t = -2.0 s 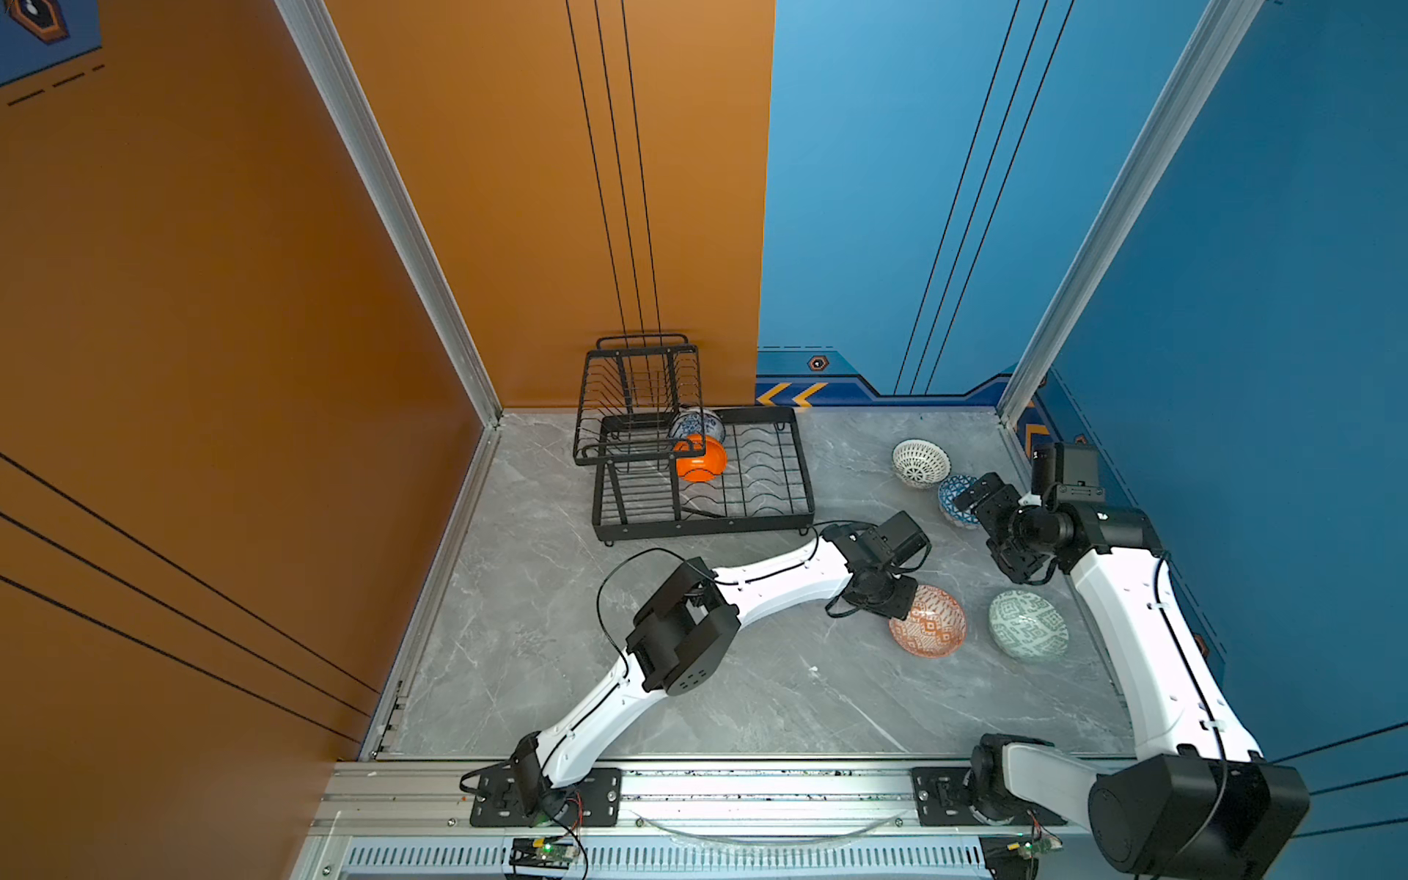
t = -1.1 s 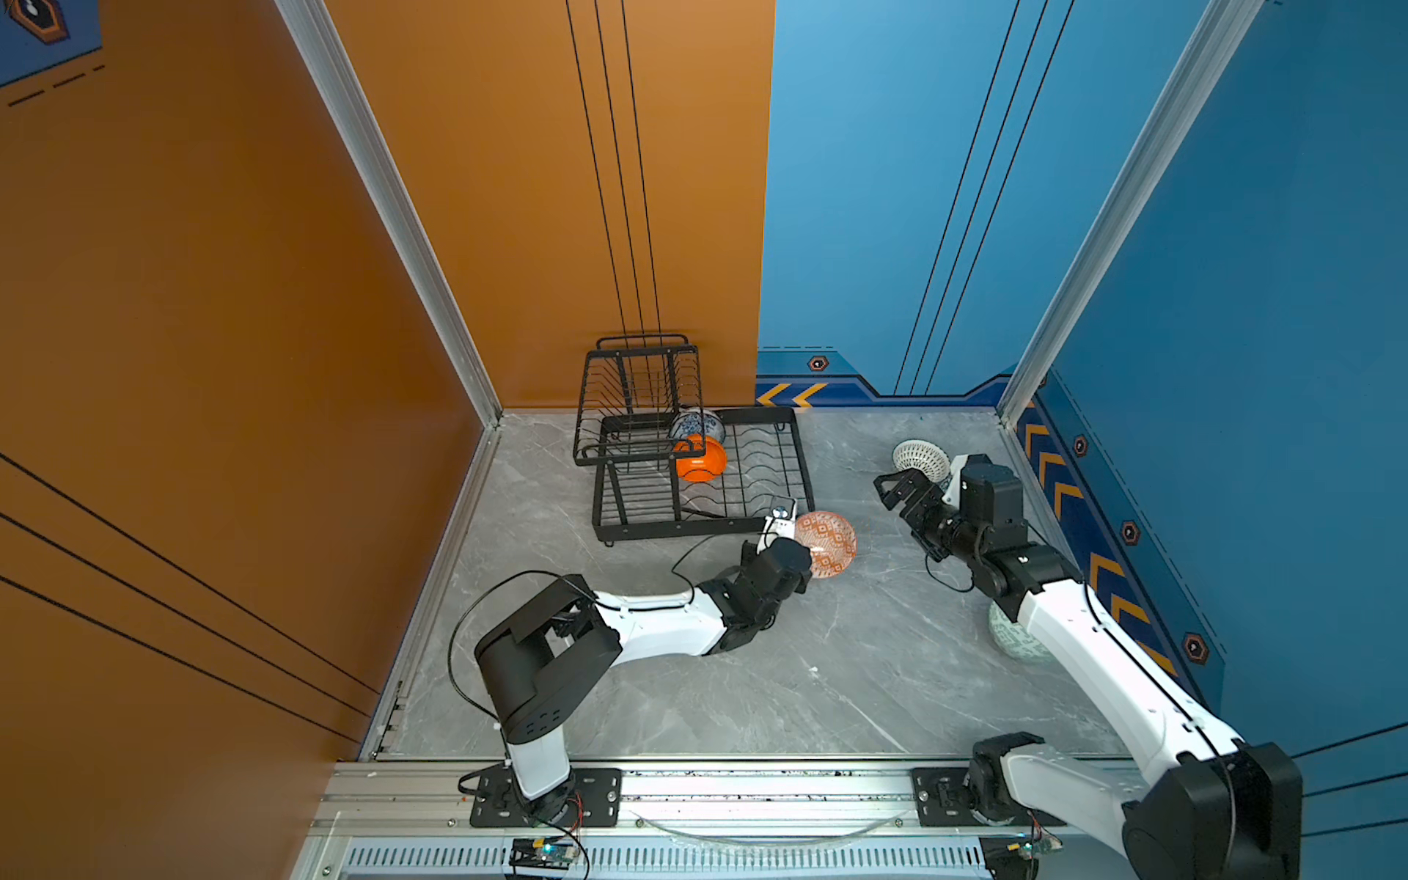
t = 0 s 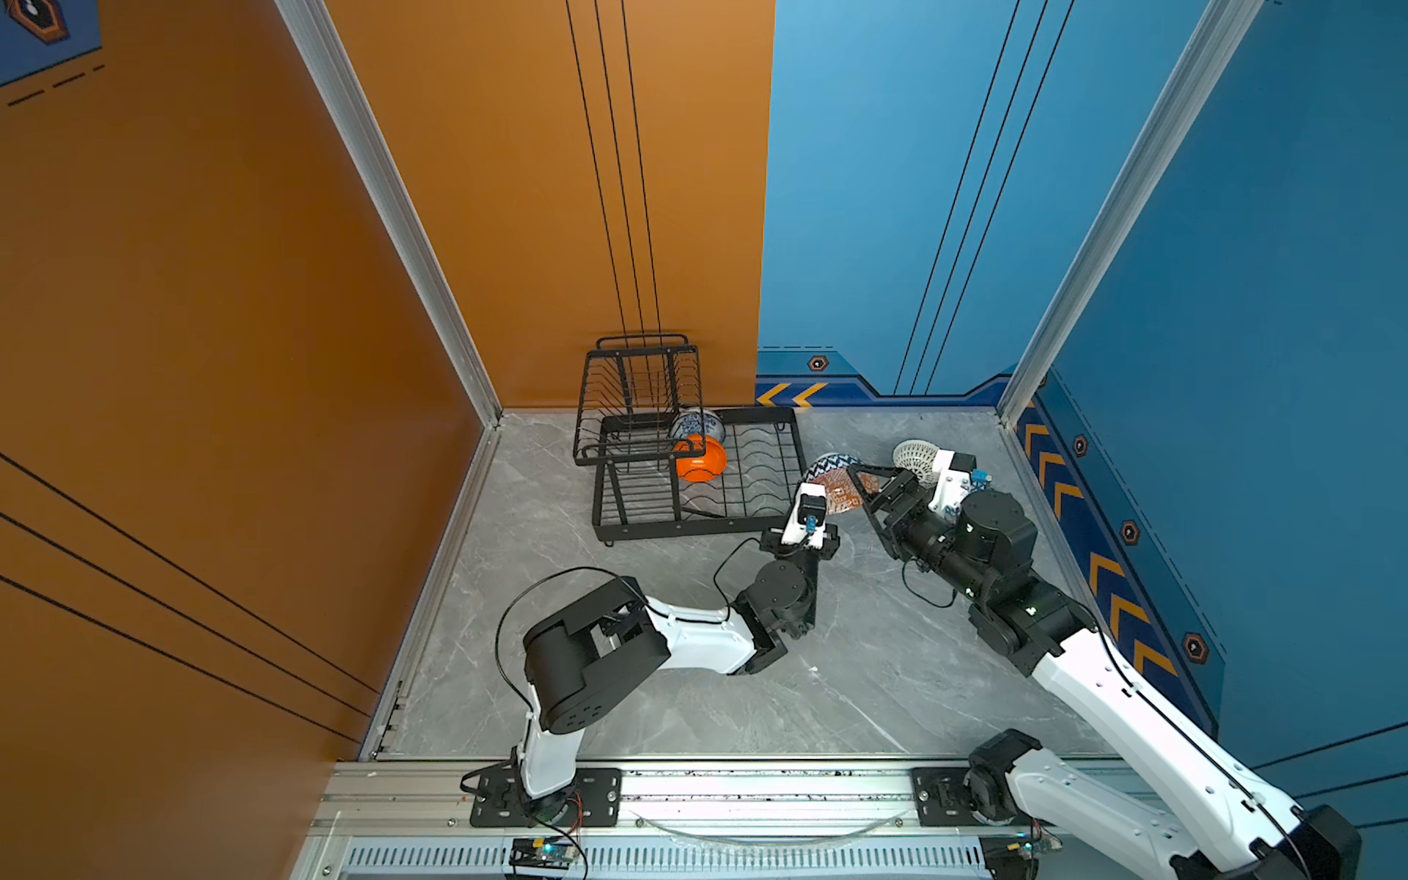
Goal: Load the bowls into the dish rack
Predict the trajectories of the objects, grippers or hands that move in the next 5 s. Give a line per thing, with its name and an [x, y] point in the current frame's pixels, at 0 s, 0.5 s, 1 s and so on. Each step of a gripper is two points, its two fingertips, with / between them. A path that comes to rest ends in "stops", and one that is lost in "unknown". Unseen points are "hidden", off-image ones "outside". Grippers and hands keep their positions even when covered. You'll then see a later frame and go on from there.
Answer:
red patterned bowl: [836, 482] [829, 464] [827, 464] [821, 460] [817, 452] [821, 444] [825, 440] [819, 429] [766, 453] [733, 459] [715, 468]
robot's left gripper: [801, 481]/[805, 482] [801, 466]/[804, 467] [798, 467]/[801, 467] [791, 465]/[795, 466] [787, 461]/[790, 462] [786, 460]/[799, 461] [760, 456]/[825, 462] [719, 469]/[791, 482] [594, 448]/[659, 445] [588, 468]/[643, 459] [584, 472]/[635, 458]
robot's right gripper: [849, 468]/[863, 502] [843, 443]/[849, 473] [836, 434]/[837, 447] [828, 435]/[828, 442] [823, 431]/[822, 437] [825, 426]/[825, 430] [831, 424]/[831, 427] [821, 413]/[821, 416] [760, 447]/[761, 449] [730, 445]/[730, 447] [709, 455]/[709, 457]

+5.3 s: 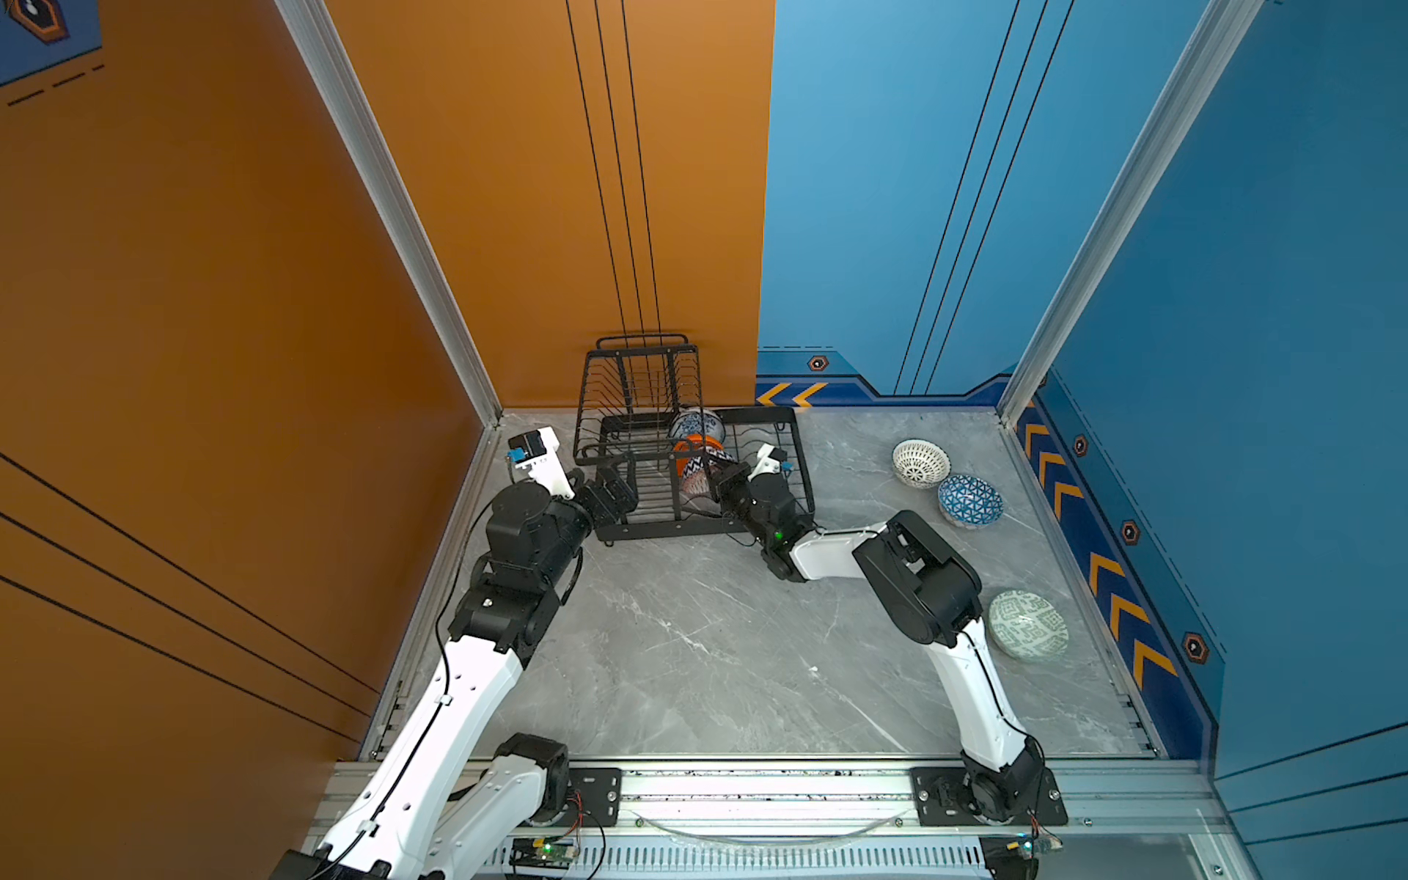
robot's right gripper: [704, 456]/[705, 458] [687, 462]/[688, 464] [691, 462]/[691, 464] [697, 465]/[697, 467] [691, 464]/[691, 467] [692, 467]/[692, 470] [691, 469]/[691, 473] stops

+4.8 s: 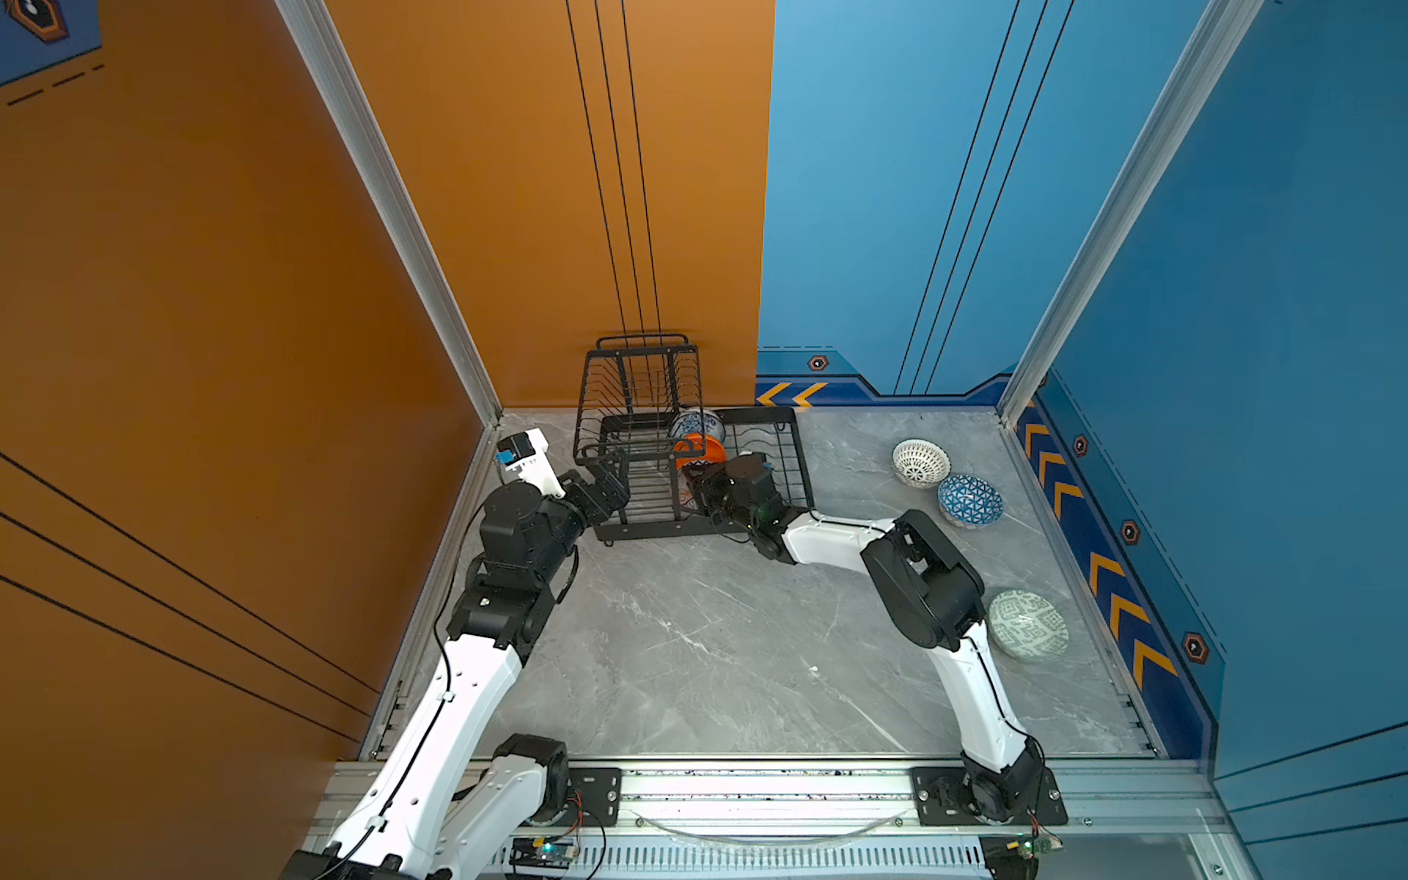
robot's left gripper: [578, 472]/[623, 453] [579, 474]/[624, 454] [579, 474]/[623, 454] [578, 474]/[623, 454] [585, 475]/[633, 458] [634, 478]/[690, 477] [732, 504]/[793, 527] [763, 531]/[822, 561] [767, 543]/[824, 571] stops
robot's right gripper: [684, 469]/[688, 483] [684, 465]/[690, 483] [698, 464]/[706, 487] [710, 462]/[720, 491] [732, 447]/[745, 488] [779, 438]/[800, 474] [875, 471]/[913, 500] [910, 548]/[955, 582] [941, 583]/[994, 620] [955, 595]/[1007, 637] [959, 599]/[995, 627]

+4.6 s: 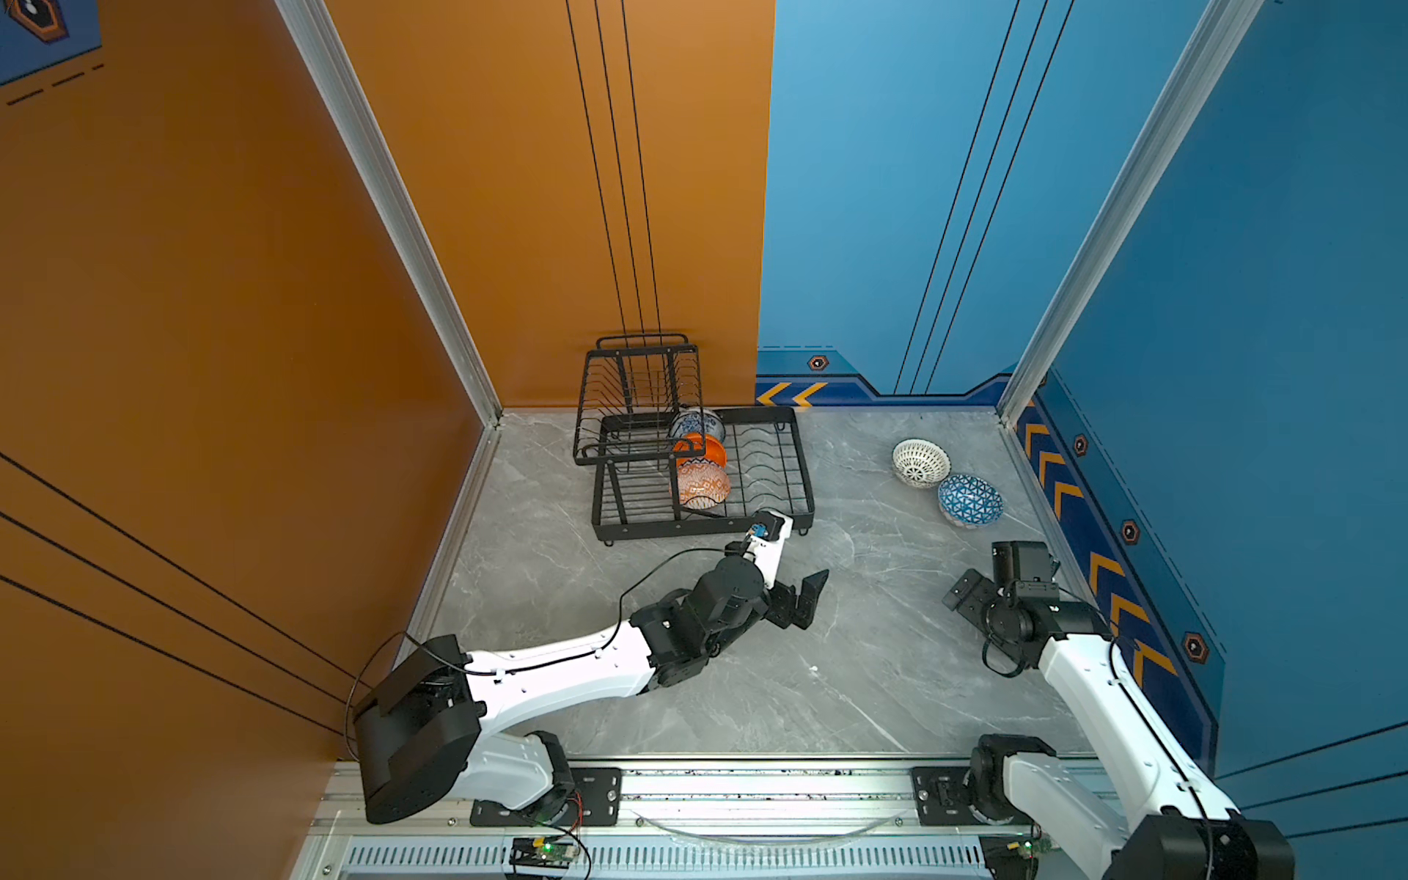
pale green patterned bowl: [1027, 625] [1020, 624] [1013, 623] [955, 609] [858, 587] [809, 575] stops
robot's left gripper: [772, 547]/[826, 574] [764, 554]/[816, 580] [758, 558]/[809, 582] [738, 560]/[790, 579] [703, 566]/[755, 580] [680, 576]/[731, 585] [680, 579]/[732, 588] [710, 570]/[762, 583] [773, 567]/[814, 580] [781, 577]/[800, 582] [789, 575]/[793, 576]
robot's right gripper: [957, 596]/[1007, 636] [958, 599]/[990, 623] [967, 605]/[975, 611] [913, 584]/[917, 586] [812, 580]/[816, 579] [783, 579]/[789, 578] [769, 585]/[793, 583] [808, 521]/[862, 531] [854, 527]/[905, 547] [871, 528]/[919, 551] [870, 528]/[915, 554]

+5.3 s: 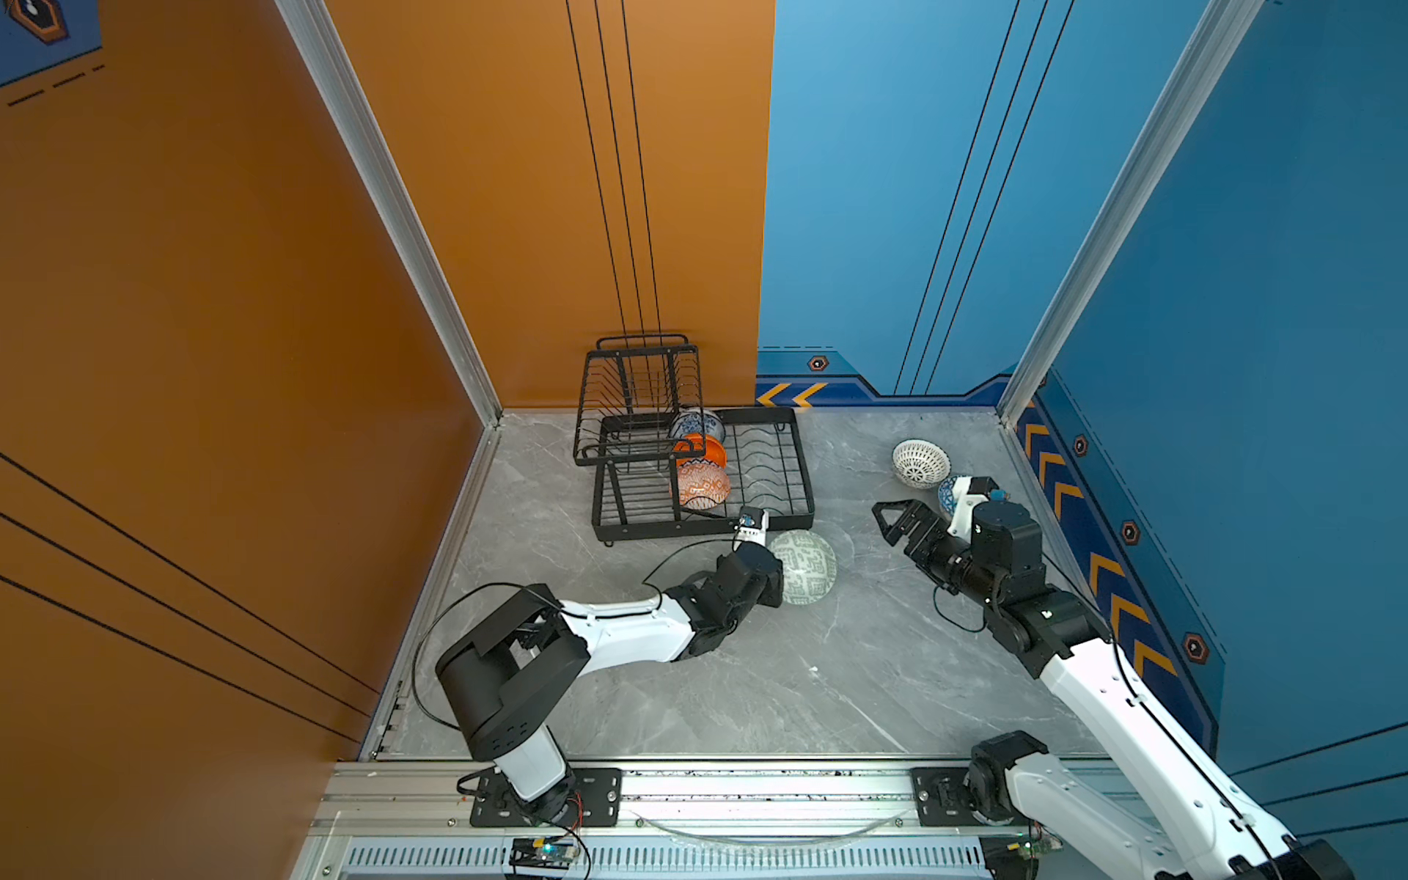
pale green patterned bowl: [801, 568] [828, 540] [821, 488] [812, 474] [801, 467] [795, 453] [806, 443] [793, 433] [773, 428] [759, 427] [760, 421]
robot's left gripper: [770, 556]/[774, 556] [804, 526]/[808, 527] [789, 473]/[794, 474] [786, 466]/[791, 467] [772, 465]/[777, 466] [764, 458]/[769, 459] [715, 457]/[782, 463] [659, 437]/[727, 445] [656, 423]/[717, 427] [660, 424]/[717, 427] [671, 420]/[726, 422]
robot's right gripper: [875, 508]/[909, 539] [842, 477]/[864, 510] [834, 469]/[852, 499] [824, 440]/[831, 463] [810, 435]/[812, 449] [796, 433]/[796, 436] [808, 425]/[809, 428] [792, 418]/[792, 420] [762, 397]/[763, 399] stops

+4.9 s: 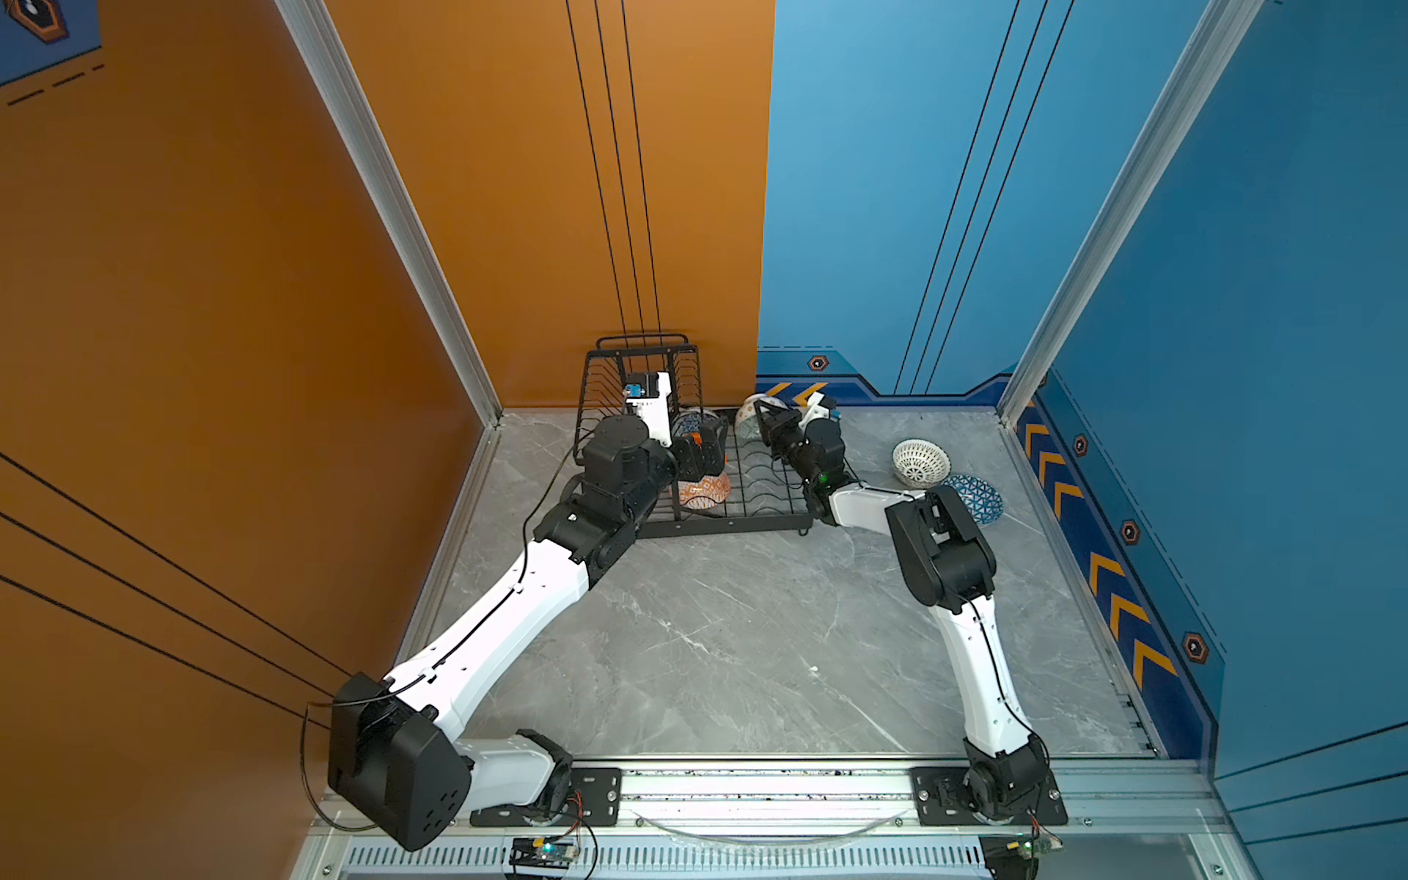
robot's left gripper: [670, 420]/[726, 422] [673, 422]/[727, 424] [674, 419]/[727, 420] [673, 419]/[725, 419] [673, 418]/[726, 418] [673, 420]/[725, 420] [673, 420]/[725, 420] [673, 420]/[725, 420] [673, 420]/[725, 420] [674, 420]/[727, 421] [695, 433]/[748, 437]
robot's right gripper: [757, 402]/[757, 404] [753, 406]/[753, 407] [752, 408]/[752, 410] [753, 410]/[754, 412] [755, 416]/[756, 417] [755, 416]/[756, 421] [755, 415]/[758, 426] [755, 413]/[758, 427] [756, 411]/[760, 427] [759, 407]/[765, 429] [766, 391]/[778, 427]

